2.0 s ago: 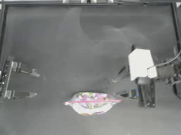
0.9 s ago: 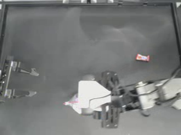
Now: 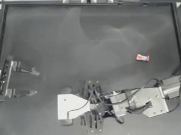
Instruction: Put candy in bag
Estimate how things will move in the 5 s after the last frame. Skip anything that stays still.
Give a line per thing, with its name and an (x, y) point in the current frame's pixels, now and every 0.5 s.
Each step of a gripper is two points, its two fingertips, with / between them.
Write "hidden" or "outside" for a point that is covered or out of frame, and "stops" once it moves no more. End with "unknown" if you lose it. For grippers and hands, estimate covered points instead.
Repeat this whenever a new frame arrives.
right gripper: (75, 101)/(76, 117) (72, 99)/(73, 114) (69, 95)/(70, 109) (68, 96)/(69, 109) (67, 97)/(68, 109) (66, 98)/(67, 109) (66, 99)/(67, 108) (66, 100)/(66, 107) (65, 102)/(66, 106) stops

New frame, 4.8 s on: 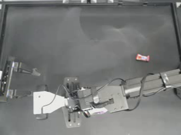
left gripper: (40, 75)/(38, 93) (40, 75)/(38, 93) (40, 75)/(38, 93) (43, 78)/(38, 97) (50, 84)/(43, 103) (56, 88)/(50, 105) (60, 88)/(55, 105) (65, 87)/(61, 104) (67, 87)/(64, 104) (68, 86)/(66, 104) (69, 86)/(67, 103)
right gripper: (66, 103)/(66, 105) (66, 103)/(66, 105) (66, 103)/(66, 105) (66, 103)/(66, 105) (66, 103)/(66, 104) (67, 102)/(67, 104) (69, 101)/(69, 103) (70, 100)/(70, 102) (71, 99)/(71, 101) (72, 98)/(72, 100) (73, 97)/(73, 99)

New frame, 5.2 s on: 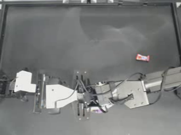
left gripper: (69, 86)/(67, 103) (69, 86)/(68, 103) (70, 88)/(68, 101) (70, 90)/(69, 101) (70, 92)/(69, 101) (70, 94)/(69, 98) stops
right gripper: (74, 96)/(74, 98) (74, 96)/(74, 98) (74, 96)/(74, 98) (74, 96)/(74, 98) (74, 96)/(74, 98) (74, 96)/(74, 98) (74, 96)/(74, 98) (76, 96)/(76, 98) (79, 96)/(79, 98) (81, 96)/(81, 98) (84, 96)/(84, 97)

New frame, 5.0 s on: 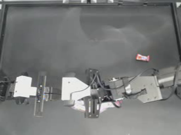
right gripper: (83, 96)/(83, 97) (87, 96)/(87, 97) (90, 96)/(90, 97) (95, 97)/(95, 98) (100, 98)/(100, 99) (105, 98)/(104, 100) (109, 99)/(109, 100) (114, 99)/(114, 101) (118, 100)/(118, 102) (121, 100)/(120, 102) (122, 101)/(122, 102)

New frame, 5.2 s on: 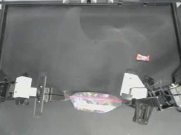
clear zip bag of candies with pink seal: (95, 102) (96, 101) (95, 96) (94, 88) (93, 82) (92, 80) (92, 78) (92, 78) (91, 79) stops
left gripper: (70, 96)/(70, 98) (71, 93)/(71, 95) (70, 88)/(70, 90) (69, 81)/(69, 83) (69, 76)/(69, 78) (67, 73)/(67, 75) (68, 72)/(68, 74) (69, 72)/(69, 74) (70, 74)/(70, 76) (72, 78)/(72, 79) (74, 80)/(74, 81)
right gripper: (123, 101)/(123, 102) (123, 96)/(123, 98) (122, 91)/(122, 93) (120, 84)/(120, 86) (118, 78)/(118, 80) (117, 76)/(117, 78) (117, 72)/(117, 74) (117, 74)/(117, 76) (114, 76)/(114, 78) (112, 78)/(112, 80) (109, 80)/(109, 82)

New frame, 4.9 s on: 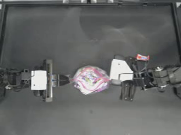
left gripper: (73, 79)/(73, 81) (77, 81)/(77, 83) (78, 81)/(78, 83) (79, 82)/(79, 83) (79, 82)/(79, 83) (79, 82)/(79, 83) (79, 82)/(79, 83) (79, 82)/(79, 84) (80, 82)/(80, 84) (82, 83)/(82, 84) (82, 83)/(82, 85)
right gripper: (110, 80)/(110, 82) (107, 79)/(107, 81) (107, 79)/(106, 82) (107, 76)/(106, 84) (107, 73)/(105, 86) (112, 70)/(110, 85) (126, 58)/(122, 73) (136, 49)/(130, 62) (140, 49)/(135, 62) (142, 52)/(137, 65) (142, 54)/(137, 66)

